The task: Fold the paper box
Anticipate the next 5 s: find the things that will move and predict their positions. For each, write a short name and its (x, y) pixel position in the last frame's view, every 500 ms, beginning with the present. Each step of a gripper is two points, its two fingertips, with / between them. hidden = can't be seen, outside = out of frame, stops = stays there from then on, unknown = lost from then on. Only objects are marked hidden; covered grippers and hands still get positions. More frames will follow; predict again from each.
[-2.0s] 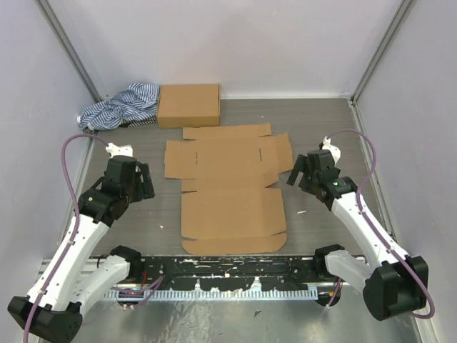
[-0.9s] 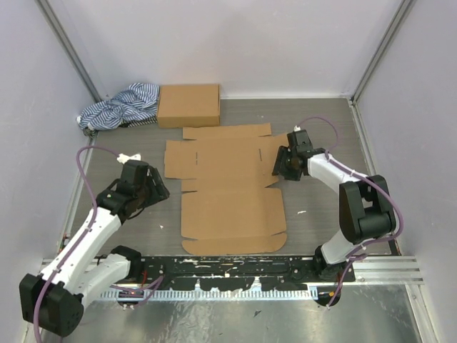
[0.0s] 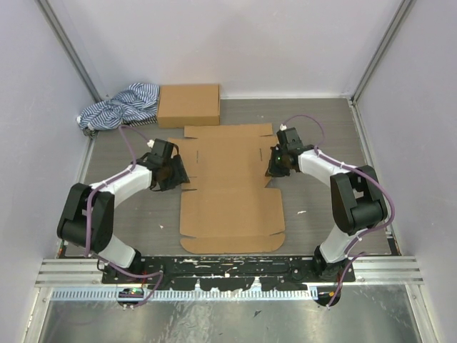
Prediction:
unfolded brown cardboard box: (230, 188) (229, 189) (229, 189) (227, 190) (227, 191) (226, 191) (226, 190) (226, 190) (226, 189) (226, 189) (228, 201)
robot's left gripper: (175, 186)/(188, 180) (178, 184)/(190, 180) (182, 183)/(190, 181) (189, 181)/(197, 179) (198, 183)/(206, 182) (198, 184)/(206, 183) (199, 184)/(207, 183) (199, 184)/(207, 183) (199, 184)/(207, 183) (199, 184)/(206, 183) (189, 196)/(198, 195)
robot's right gripper: (267, 175)/(267, 175) (265, 176)/(265, 176) (265, 176)/(266, 176) (264, 177)/(264, 177) (257, 178)/(263, 179) (248, 180)/(257, 180) (246, 181)/(255, 180) (244, 181)/(252, 181) (248, 181)/(248, 180) (246, 183)/(246, 183) (248, 194)/(249, 194)

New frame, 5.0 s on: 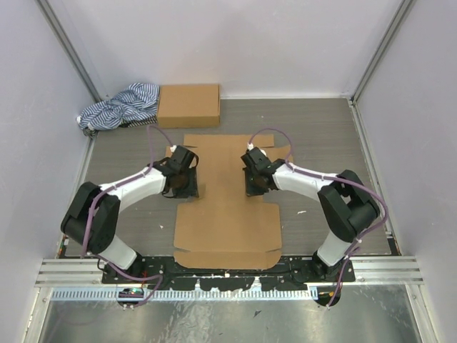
robot's left gripper: (188, 196)/(197, 195) (180, 150)/(195, 146) (177, 141)/(191, 137) (174, 138)/(185, 134) (182, 140)/(189, 137) (188, 137)/(190, 136) (200, 138)/(201, 137) (206, 136)/(207, 135) (200, 146)/(202, 145) (210, 135)/(213, 134) (202, 141)/(204, 140)
robot's right gripper: (248, 194)/(250, 194) (255, 141)/(278, 145) (259, 142)/(279, 146) (259, 133)/(276, 137) (258, 137)/(272, 140) (262, 139)/(267, 140) (246, 143)/(259, 144) (244, 144)/(257, 145) stops

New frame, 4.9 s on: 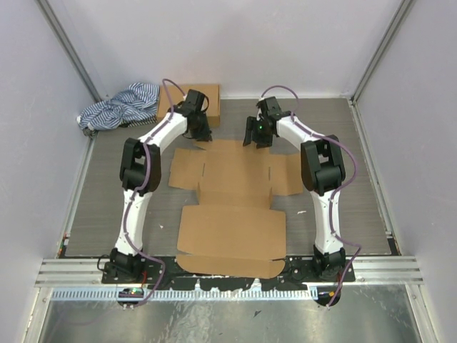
unfolded brown cardboard box: (233, 209) (233, 209) (233, 209) (233, 209) (233, 209) (235, 211) (237, 212) (237, 212) (236, 213) (234, 216) (224, 216)
robot's left gripper: (208, 139)/(210, 138) (175, 135)/(177, 134) (187, 140)/(189, 139) (205, 139)/(206, 138) (215, 139)/(217, 139) (208, 144)/(209, 143) (188, 141)/(197, 138) (179, 127)/(187, 125) (177, 135)/(185, 133) (181, 127)/(192, 125) (203, 120)/(214, 123)
robot's right gripper: (243, 146)/(256, 148) (244, 147)/(256, 148) (244, 147)/(256, 148) (244, 148)/(255, 148) (244, 148)/(256, 148) (240, 147)/(251, 148) (243, 143)/(260, 143) (256, 132)/(271, 131) (260, 140)/(264, 140) (259, 140)/(260, 140) (252, 137)/(253, 137)

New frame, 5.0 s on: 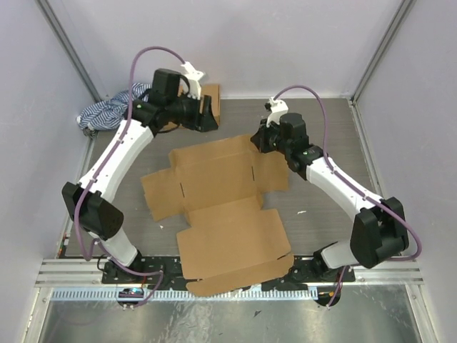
unfolded brown cardboard box: (224, 216) (221, 226) (221, 228) (222, 225) (223, 223) (229, 223) (233, 226) (227, 213) (225, 202) (226, 200) (228, 198)
robot's left gripper: (206, 123)/(217, 127) (210, 142)/(220, 148) (213, 167)/(219, 171) (211, 170)/(211, 170) (206, 172)/(206, 172) (209, 175)/(209, 175) (209, 177)/(209, 177) (208, 162)/(208, 162) (209, 154)/(209, 154) (205, 155)/(205, 155) (204, 155)/(204, 155)
robot's right gripper: (252, 139)/(252, 139) (252, 151)/(252, 151) (251, 153)/(251, 153) (254, 154)/(266, 151) (289, 126)/(300, 128) (259, 146)/(263, 147) (249, 159)/(251, 157) (243, 155)/(245, 153) (243, 149)/(245, 145) (254, 146)/(256, 143) (248, 148)/(250, 145)

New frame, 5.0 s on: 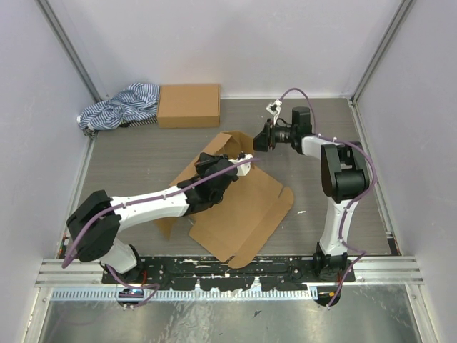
unfolded brown cardboard box: (228, 198) (229, 198) (230, 197) (233, 196) (235, 196) (246, 195) (230, 194) (209, 190) (219, 213) (221, 214) (224, 210)
robot's left gripper: (204, 155)/(204, 155) (204, 154)/(204, 154) (206, 156)/(206, 156) (206, 156)/(206, 156) (206, 156)/(207, 157) (216, 163)/(219, 167) (218, 161)/(224, 166) (188, 147)/(199, 150) (183, 157)/(193, 157) (172, 166)/(182, 164) (160, 173)/(168, 169)
robot's right gripper: (247, 147)/(250, 143) (247, 151)/(248, 146) (241, 157)/(241, 149) (234, 154)/(236, 148) (228, 154)/(229, 151) (230, 151)/(231, 150) (236, 152)/(237, 152) (241, 149)/(242, 149) (254, 176)/(255, 175) (255, 179)/(260, 179) (263, 177)/(264, 177)

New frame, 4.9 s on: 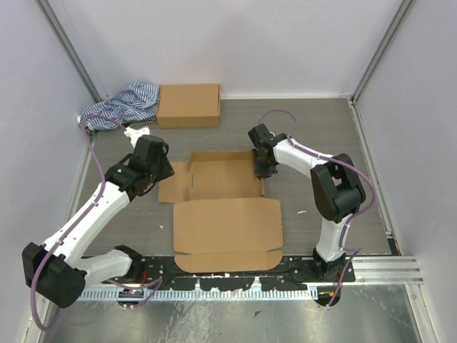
unfolded brown cardboard box: (224, 211) (225, 208) (233, 205) (231, 210) stops
robot's left gripper: (162, 171)/(171, 168) (156, 182)/(165, 177) (154, 182)/(165, 174) (162, 176)/(171, 169) (160, 181)/(169, 175) (161, 183)/(170, 177) (165, 185)/(173, 180) (166, 179)/(170, 176) (171, 183)/(171, 183) (170, 167)/(170, 167) (183, 171)/(186, 169)

